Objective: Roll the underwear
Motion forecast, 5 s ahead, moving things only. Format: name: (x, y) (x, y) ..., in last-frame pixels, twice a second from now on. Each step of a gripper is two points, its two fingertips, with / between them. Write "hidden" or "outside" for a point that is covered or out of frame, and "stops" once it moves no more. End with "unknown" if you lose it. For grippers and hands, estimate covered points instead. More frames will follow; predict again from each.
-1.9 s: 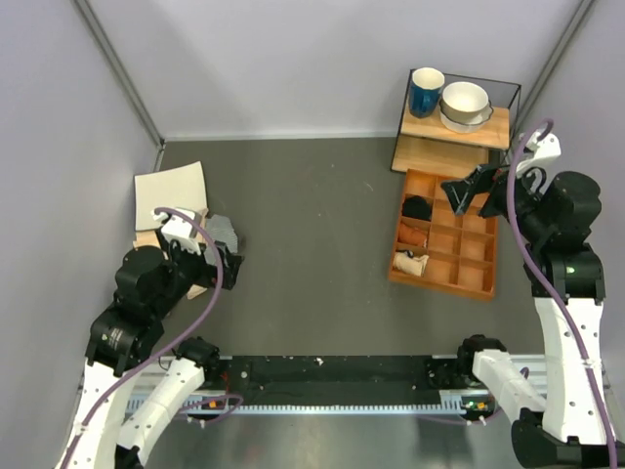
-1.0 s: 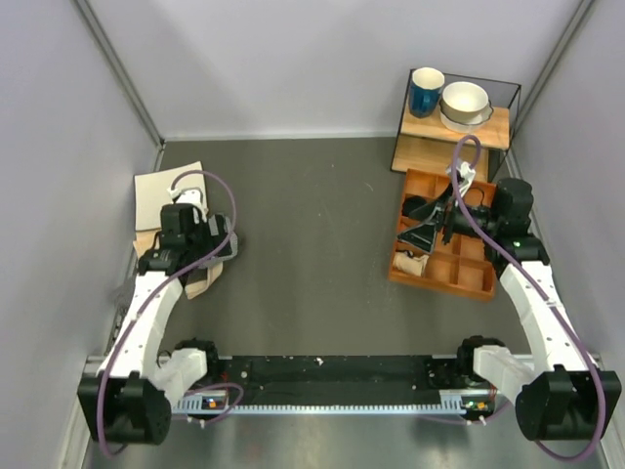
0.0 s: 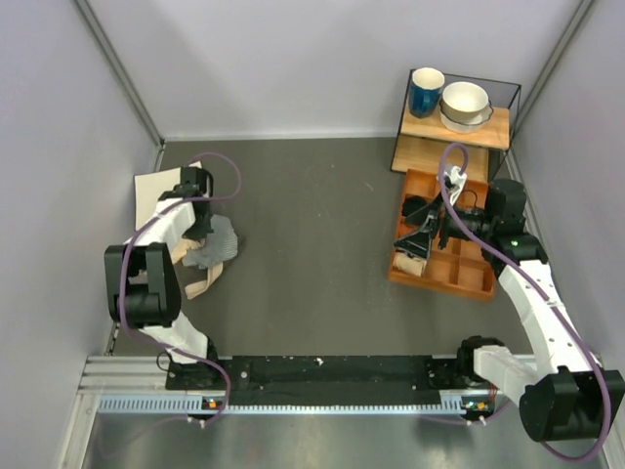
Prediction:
peach underwear: (171, 241) (222, 212) (294, 231) (340, 275) (338, 278) (338, 279) (339, 279) (340, 278) (339, 278) (338, 278) (336, 273)
robot's left gripper: (196, 238)/(196, 238) (183, 178)/(183, 178) (289, 192)/(289, 192) (295, 226)/(306, 226) (225, 217)/(257, 222) (194, 238)/(230, 238) stops
robot's right gripper: (393, 240)/(405, 219) (393, 245)/(402, 220) (396, 244)/(406, 219) (394, 248)/(406, 222) (349, 289)/(350, 259) (325, 291)/(323, 279) (326, 291)/(325, 287) (327, 292)/(325, 283) (328, 289)/(327, 284) (328, 286)/(328, 286) (326, 252)/(326, 252)

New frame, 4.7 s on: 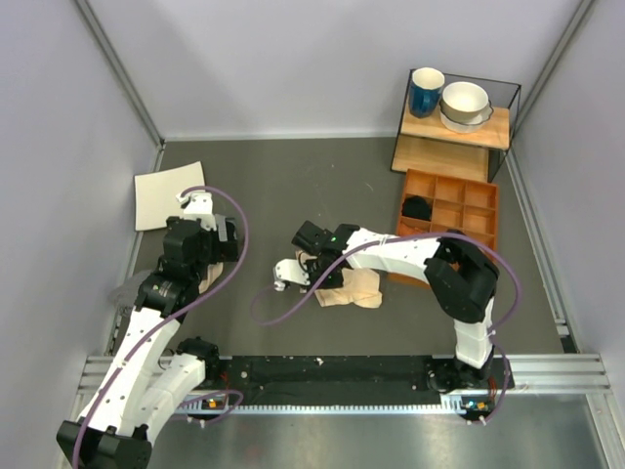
peach underwear: (338, 278) (335, 269) (331, 260) (336, 253) (344, 242) (345, 241) (344, 242) (335, 255) (319, 278) (319, 278) (328, 274)
robot's left gripper: (196, 236)/(233, 237) (195, 236)/(232, 236) (225, 235)/(257, 242) (235, 240)/(265, 248) (241, 243)/(270, 251) (272, 265)/(292, 270) (207, 238)/(242, 240) (188, 242)/(225, 240) (202, 241)/(238, 242) (210, 241)/(244, 245) (213, 242)/(247, 246)
robot's right gripper: (327, 286)/(327, 286) (327, 177)/(328, 171) (347, 238)/(350, 219) (346, 254)/(347, 248) (374, 202)/(383, 190) (360, 252)/(364, 233) (343, 289)/(342, 274) (306, 303)/(306, 302) (325, 267)/(328, 250) (347, 246)/(356, 235) (361, 239)/(361, 239)

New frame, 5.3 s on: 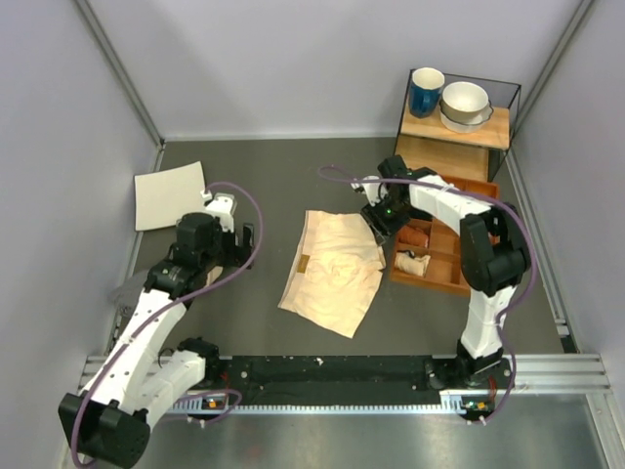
peach underwear: (335, 271) (334, 270) (332, 269) (331, 269) (330, 268) (328, 267) (327, 267) (326, 266) (324, 259) (323, 259) (322, 274)
robot's left gripper: (222, 244)/(254, 249) (285, 216)/(303, 221) (301, 213)/(314, 217) (311, 219)/(311, 219) (292, 227)/(292, 227) (288, 215)/(288, 215) (285, 215)/(285, 215) (286, 216)/(286, 216) (286, 210)/(286, 210) (282, 209)/(282, 209) (285, 242)/(285, 242)
robot's right gripper: (379, 243)/(389, 234) (366, 235)/(374, 222) (367, 236)/(373, 224) (366, 237)/(372, 225) (365, 235)/(373, 224) (352, 212)/(360, 205) (347, 213)/(356, 207) (347, 209)/(350, 207) (348, 203)/(348, 203) (349, 196)/(349, 196) (358, 237)/(358, 237)

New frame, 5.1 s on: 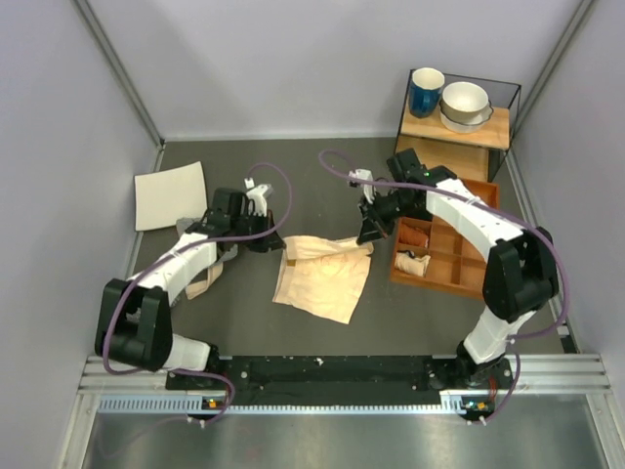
peach underwear: (322, 277) (319, 284) (320, 289) (321, 286) (321, 281) (322, 276) (322, 271) (322, 266) (323, 261) stops
robot's left gripper: (284, 245)/(284, 245) (281, 277)/(281, 277) (281, 285)/(281, 285) (280, 305)/(284, 304) (283, 304)/(291, 304) (288, 287)/(293, 286) (290, 272)/(294, 272) (281, 244)/(289, 243) (262, 217)/(288, 239) (284, 259)/(293, 293) (288, 267)/(296, 300)
robot's right gripper: (357, 242)/(357, 242) (352, 284)/(352, 284) (353, 294)/(353, 294) (353, 304)/(353, 304) (361, 311)/(361, 307) (351, 278)/(351, 277) (351, 257)/(352, 256) (353, 240)/(356, 237) (366, 268)/(362, 247) (365, 277)/(356, 261) (365, 281)/(362, 274)

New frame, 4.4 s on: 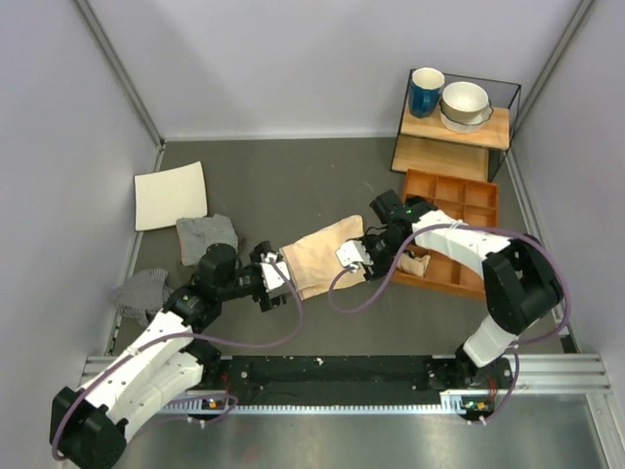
robot's left gripper: (282, 258)/(292, 291) (286, 265)/(295, 299) (300, 288)/(301, 316) (302, 279)/(304, 305) (304, 287)/(305, 295) (302, 293)/(302, 293) (298, 291)/(298, 291) (293, 262)/(293, 262) (287, 260)/(287, 260) (275, 247)/(283, 256) (265, 230)/(280, 243)
robot's right gripper: (366, 278)/(357, 260) (366, 282)/(360, 271) (363, 277)/(363, 277) (362, 278)/(362, 278) (361, 279)/(361, 278) (362, 280)/(362, 280) (357, 268)/(357, 268) (346, 238)/(346, 238) (344, 233)/(344, 233) (343, 229)/(345, 223) (341, 224)/(346, 213)

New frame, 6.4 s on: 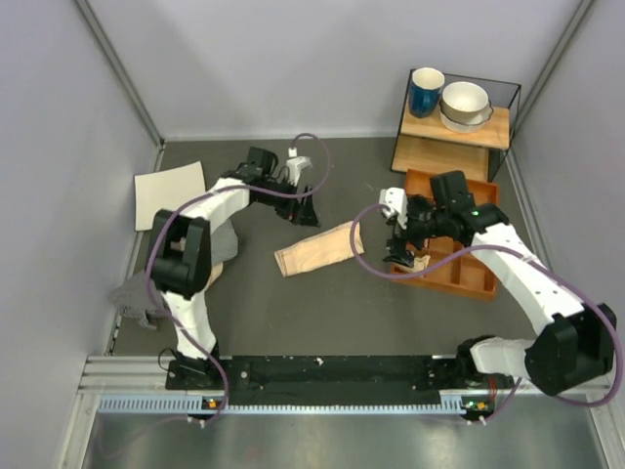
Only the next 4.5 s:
peach underwear: (319, 249) (318, 249) (318, 249) (313, 250) (308, 250) (306, 250) (305, 250) (311, 255) (322, 264) (329, 270)
robot's left gripper: (306, 217)/(320, 225) (319, 235)/(329, 241) (320, 242)/(321, 242) (303, 244)/(303, 244) (291, 232)/(305, 226) (211, 206)/(244, 204) (185, 234)/(222, 232) (184, 234)/(221, 232) (205, 231)/(240, 236) (266, 254)/(286, 254)
robot's right gripper: (381, 258)/(386, 225) (376, 267)/(378, 235) (376, 273)/(375, 240) (375, 288)/(370, 259) (354, 305)/(341, 275) (294, 296)/(292, 280) (290, 292)/(291, 272) (285, 278)/(286, 275) (328, 303)/(327, 301) (365, 326)/(352, 309)

